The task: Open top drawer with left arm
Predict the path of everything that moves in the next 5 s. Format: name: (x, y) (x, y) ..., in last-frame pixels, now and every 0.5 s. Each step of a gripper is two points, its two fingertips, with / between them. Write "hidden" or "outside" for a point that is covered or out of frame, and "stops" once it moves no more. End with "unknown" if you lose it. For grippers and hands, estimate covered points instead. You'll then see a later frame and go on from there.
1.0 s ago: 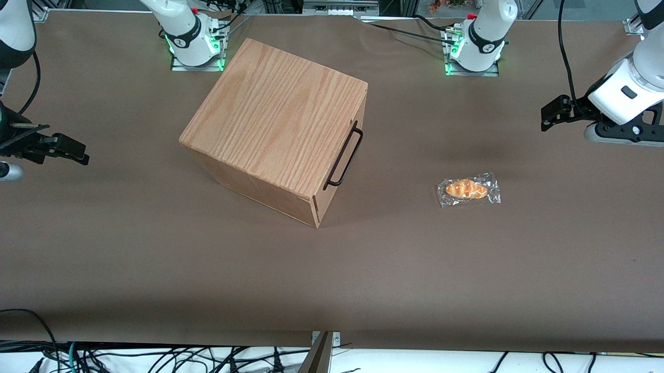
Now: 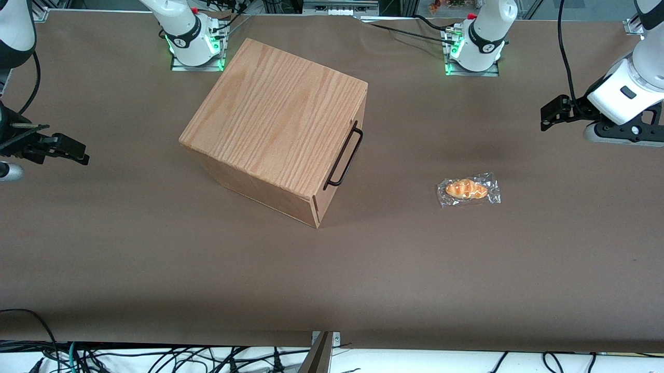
wooden top drawer with black handle: (297, 140) (297, 140) (297, 140) (297, 140) (297, 140) (297, 140) (297, 140) (297, 140) (299, 141) (312, 146) (329, 153)
right gripper: (543, 128)/(543, 111) (525, 124)/(525, 107) (507, 120)/(508, 102) (481, 118)/(482, 101) (400, 134)/(399, 121) (362, 147)/(361, 137) (352, 152)/(351, 144) (345, 155)/(345, 148) (345, 158)/(345, 152) (358, 163)/(358, 158) (377, 170)/(377, 165)

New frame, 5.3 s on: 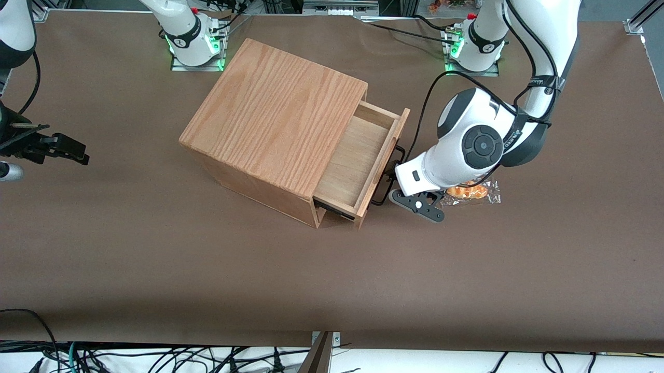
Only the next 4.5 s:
wooden top drawer with black handle: (338, 157) (355, 164) (366, 169) (372, 171) stops
right gripper: (387, 174)/(387, 169) (405, 181)/(405, 176) (416, 185)/(416, 180) (421, 187)/(421, 182) (424, 188)/(424, 182) (426, 183)/(428, 173) (452, 174)/(456, 160) (489, 166)/(493, 149) (523, 162)/(525, 143) (533, 149)/(534, 129)

